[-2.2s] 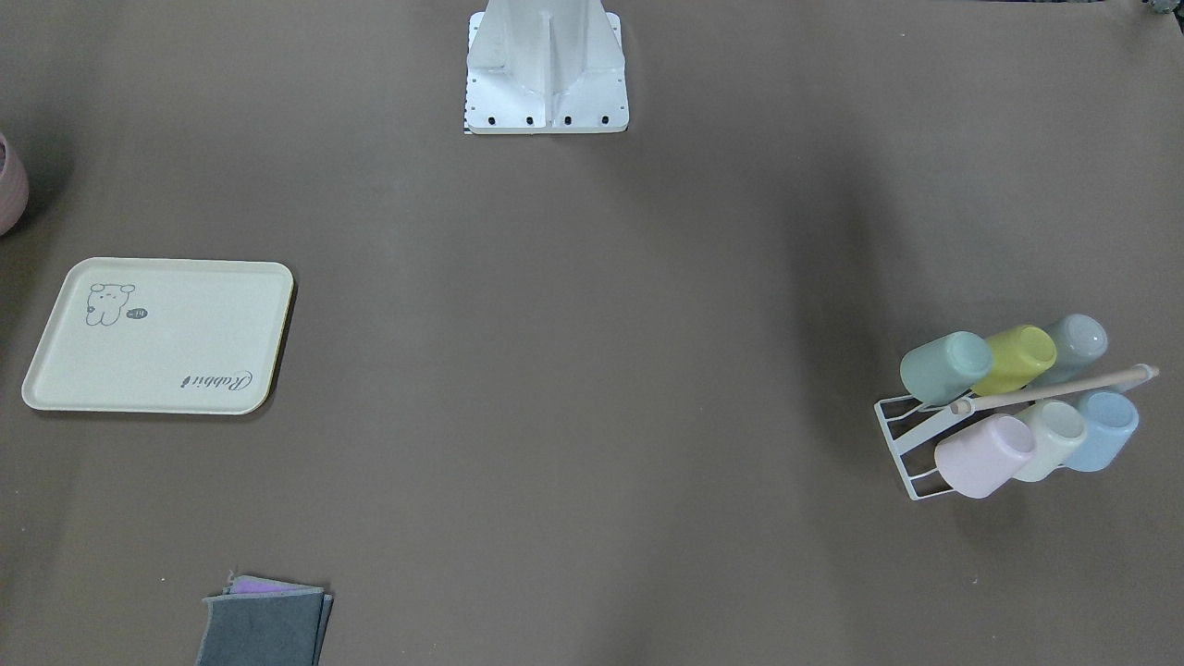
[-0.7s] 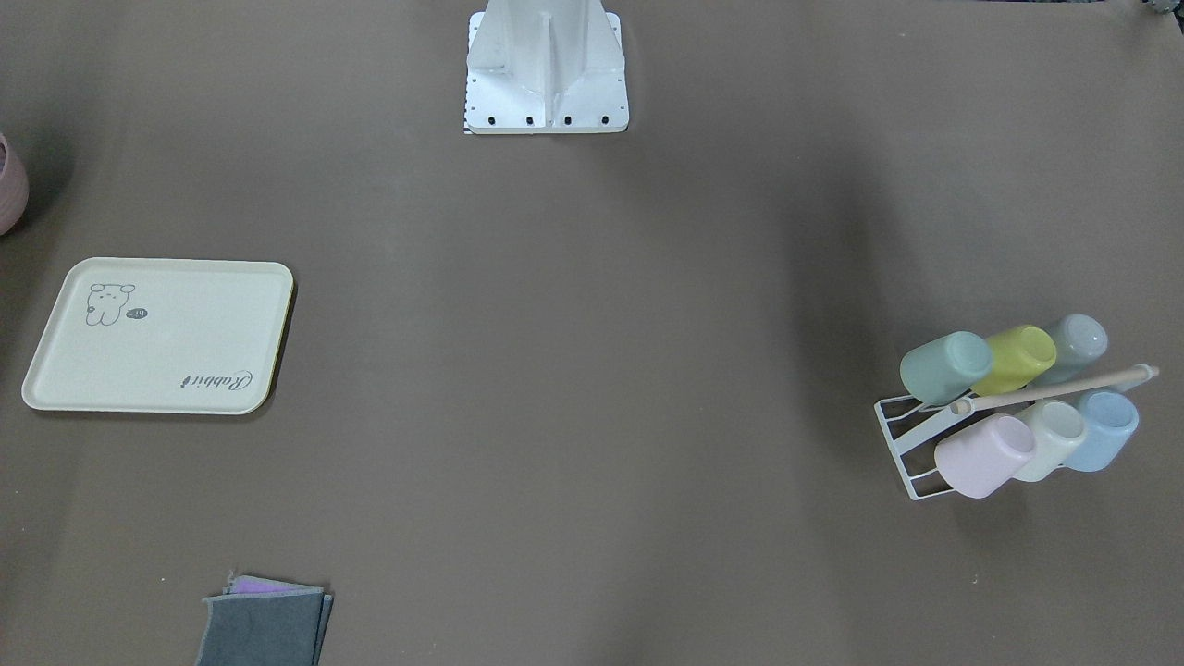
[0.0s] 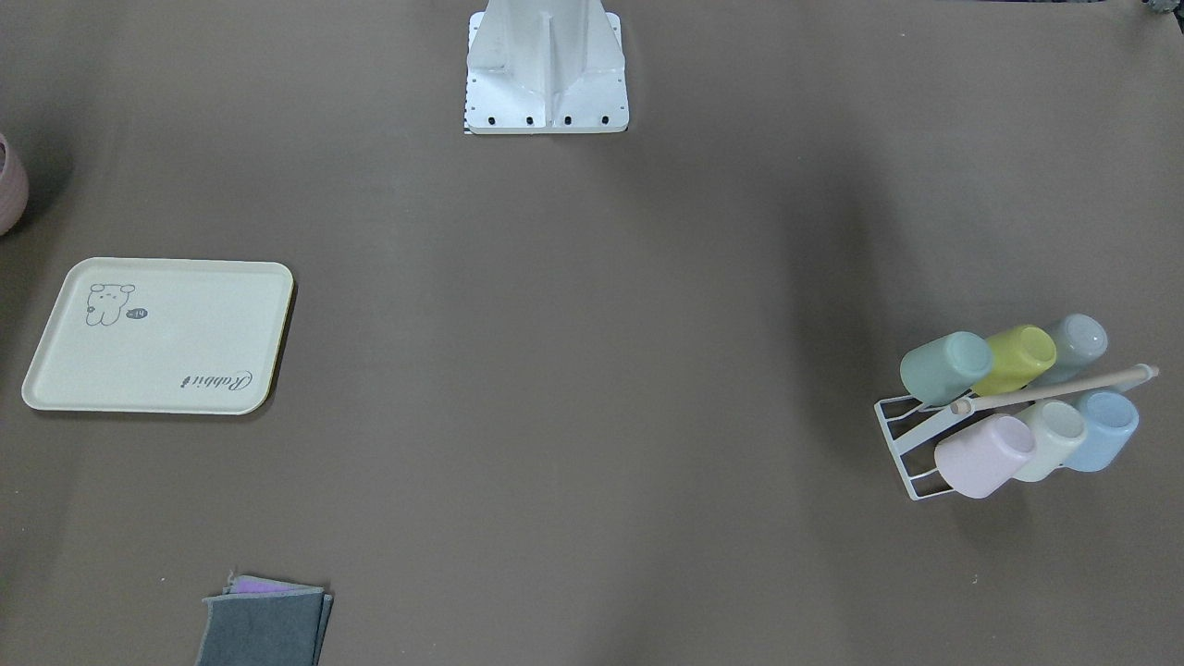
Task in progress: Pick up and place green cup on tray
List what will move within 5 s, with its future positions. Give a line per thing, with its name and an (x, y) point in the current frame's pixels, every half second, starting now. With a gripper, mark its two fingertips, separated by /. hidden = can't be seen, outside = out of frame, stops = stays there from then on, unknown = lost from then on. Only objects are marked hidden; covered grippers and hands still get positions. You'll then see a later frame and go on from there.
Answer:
robot's left gripper: outside outside outside outside/(1122, 237) (1137, 271)/(1059, 229) (1027, 262)/(992, 225) (993, 278)/(1010, 251) (962, 306)/(1005, 287) (922, 319)/(978, 300) (918, 335)/(977, 314) (908, 351)/(965, 329)
robot's right gripper: outside outside outside outside outside (31, 352)/outside (57, 351)/(25, 356) (59, 350)/(35, 354) (61, 349)/(39, 353) (58, 349)/(46, 351) (56, 349)/(54, 350)

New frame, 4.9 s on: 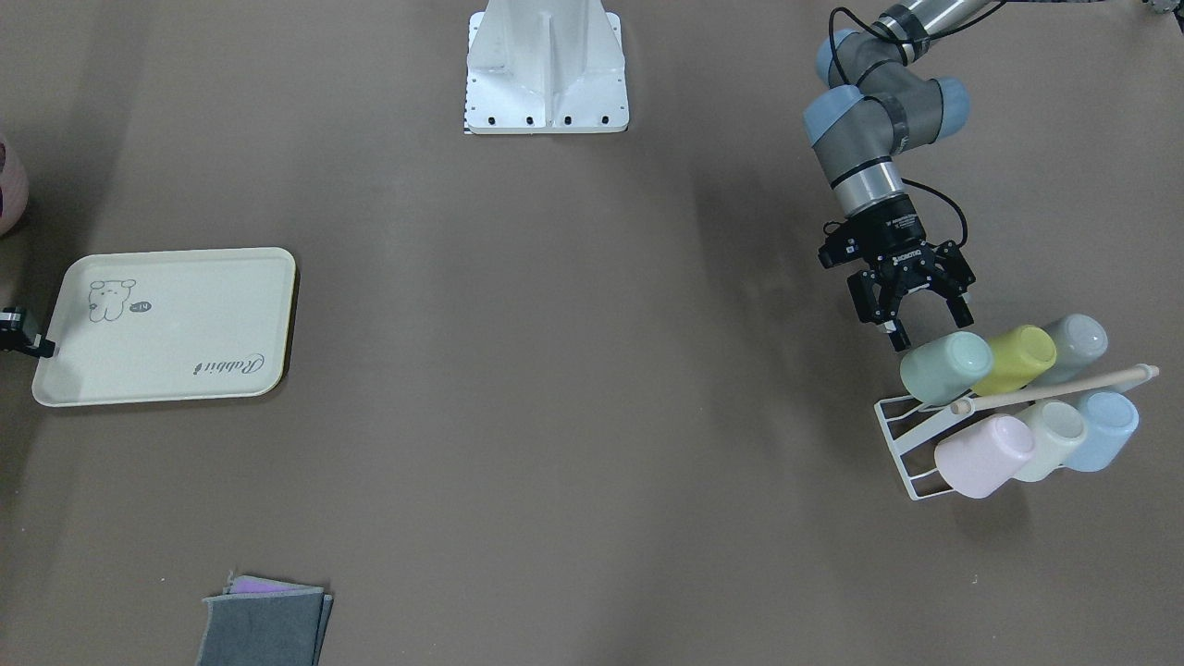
green cup: (945, 366) (945, 366) (945, 366) (945, 366) (945, 366) (947, 366) (950, 365) (954, 363) (961, 358) (974, 342) (988, 327)
white rabbit-print tray: (166, 327) (206, 341) (246, 354) (349, 359) (468, 361) (548, 356) (551, 337) (553, 318) stops
robot's left gripper: (908, 350)/(966, 328) (907, 357)/(965, 334) (914, 363)/(972, 339) (914, 370)/(972, 346) (918, 377)/(975, 352) (916, 384)/(973, 358) (930, 389)/(971, 371) (931, 388)/(972, 370) (931, 381)/(973, 366) (955, 366)/(998, 350) (965, 348)/(1008, 334)
robot's right gripper: (56, 349)/(53, 350) (73, 358)/(70, 358) (121, 382)/(118, 383) (239, 398)/(237, 398) (372, 396)/(369, 396) (449, 363)/(447, 363) (450, 340)/(448, 340) (445, 330)/(442, 330) stops

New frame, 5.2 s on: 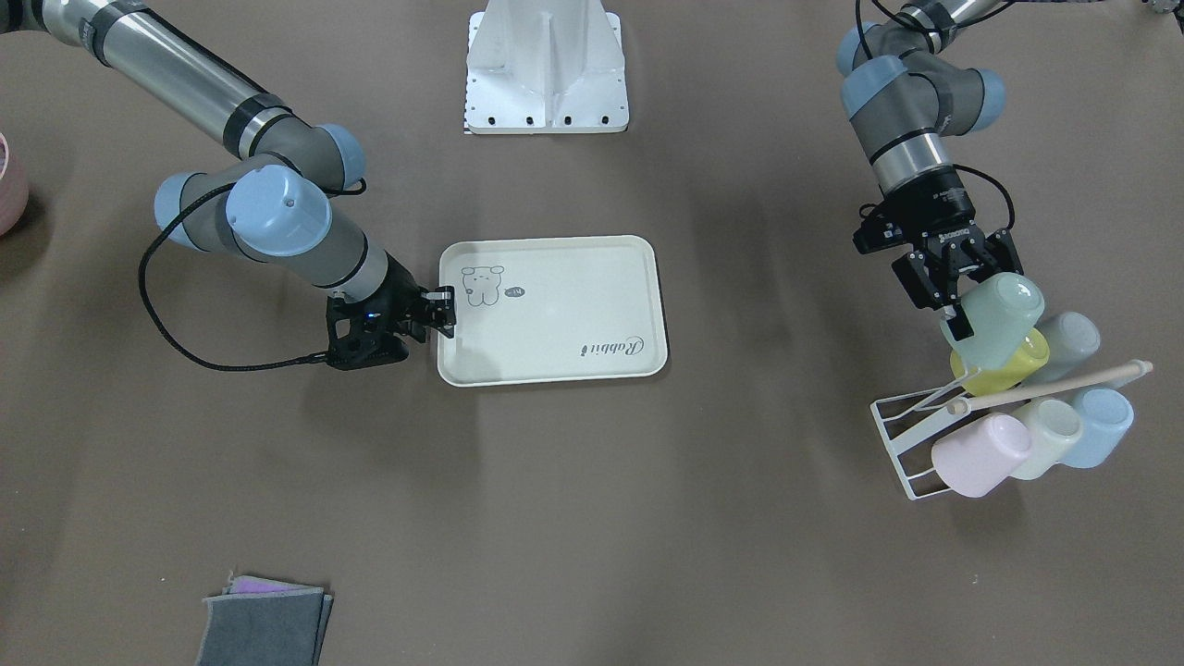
green cup: (993, 320) (939, 311) (884, 302) (767, 287) (634, 270) (588, 275) (566, 278) (543, 281) stops
robot's left gripper: (970, 338)/(1014, 324) (971, 305)/(1012, 302) (878, 298)/(883, 315) (763, 300)/(731, 297) (638, 291)/(605, 264) (605, 307)/(575, 275) (569, 319)/(543, 285) (549, 304)/(528, 267) stops
robot's right gripper: (451, 333)/(427, 337) (400, 357)/(339, 362) (285, 393)/(219, 398) (225, 400)/(157, 406) (73, 402)/(2, 406) outside outside outside outside stops

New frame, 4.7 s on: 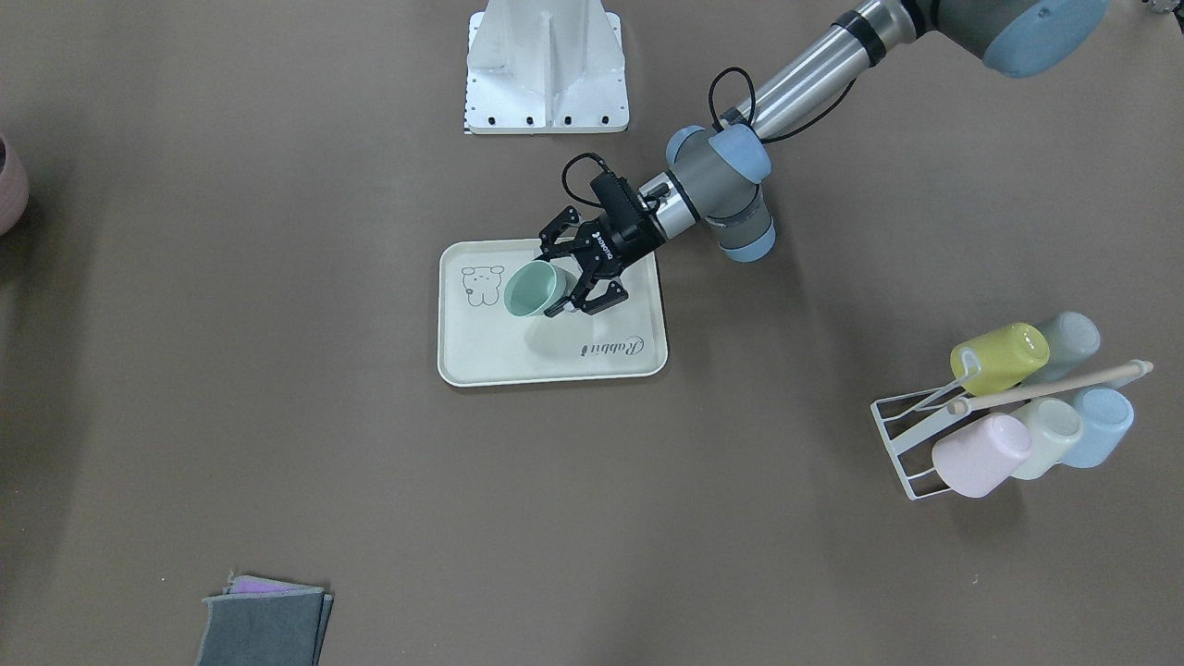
green cup: (538, 289) (536, 281) (536, 275) (539, 274) (545, 274) (555, 276) (566, 277) stops
robot's left gripper: (545, 311)/(525, 274) (541, 303)/(522, 265) (543, 296)/(523, 258) (546, 297)/(526, 256) (553, 298)/(530, 251) (558, 299)/(535, 252) (564, 302)/(537, 249) (554, 290)/(527, 234) (543, 288)/(510, 229) (595, 362)/(545, 307) (682, 385)/(610, 340)

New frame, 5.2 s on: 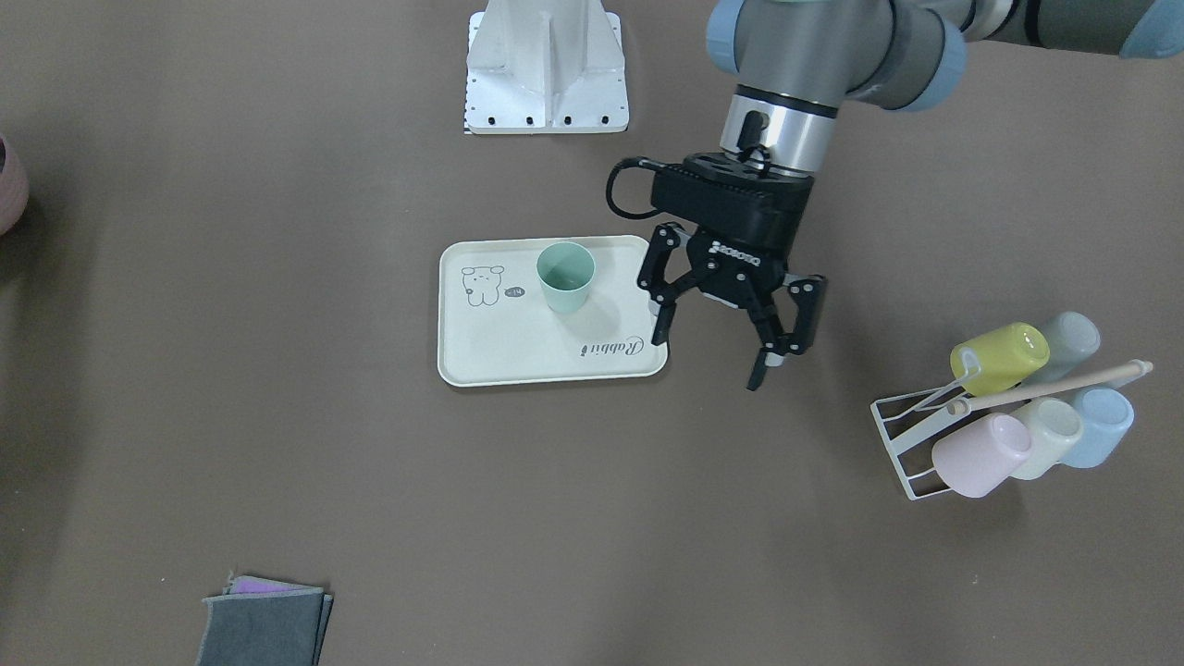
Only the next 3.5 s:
robot's left gripper: (755, 388)/(669, 346) (1063, 405)/(954, 377) outside outside outside/(1181, 223) outside outside outside

